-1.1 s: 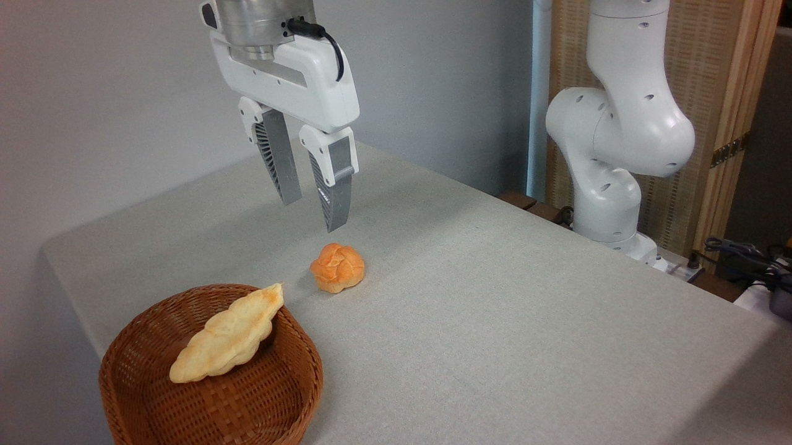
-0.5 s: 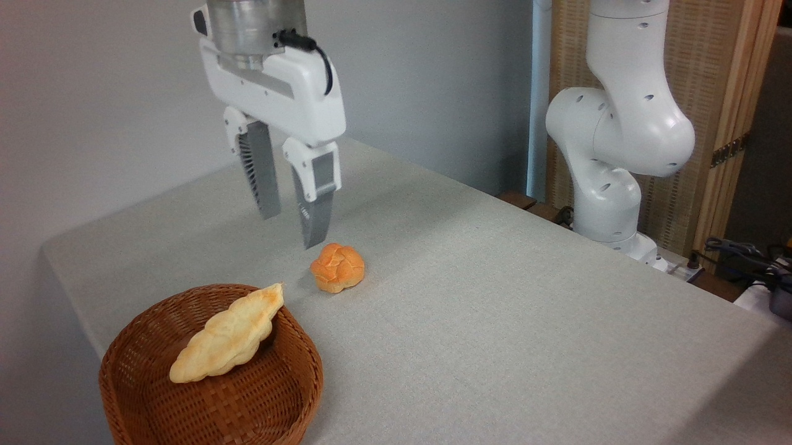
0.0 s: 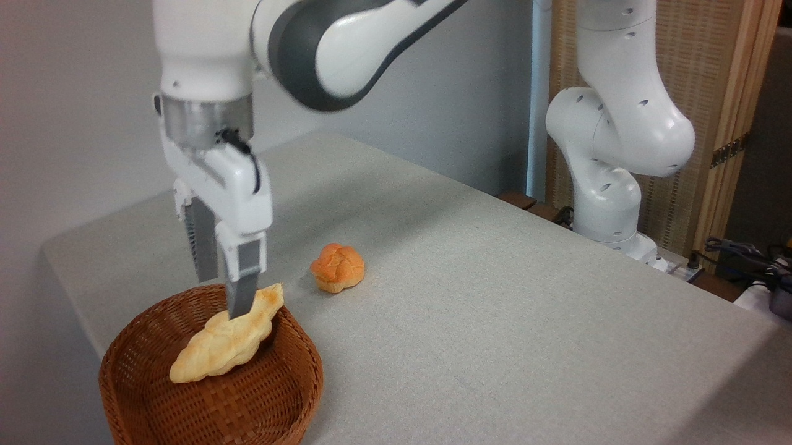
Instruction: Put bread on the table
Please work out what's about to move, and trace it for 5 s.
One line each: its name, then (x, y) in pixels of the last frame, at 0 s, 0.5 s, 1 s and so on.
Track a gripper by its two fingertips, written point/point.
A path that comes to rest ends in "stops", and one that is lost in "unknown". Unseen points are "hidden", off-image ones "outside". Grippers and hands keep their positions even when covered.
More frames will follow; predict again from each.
long braided bread: (229, 337) (229, 337) (228, 337) (224, 336) (214, 330) (232, 292) (320, 212) (340, 200) (361, 257) (418, 273) (472, 273)
robot gripper: (208, 279)/(240, 315) (209, 309)/(238, 346) (214, 330)/(241, 363) (213, 333)/(235, 359) (201, 324)/(223, 350) (219, 283)/(240, 308) (303, 206)/(329, 227) (324, 195)/(355, 218) (323, 194)/(362, 218) (309, 187)/(352, 213) (296, 180)/(342, 206)

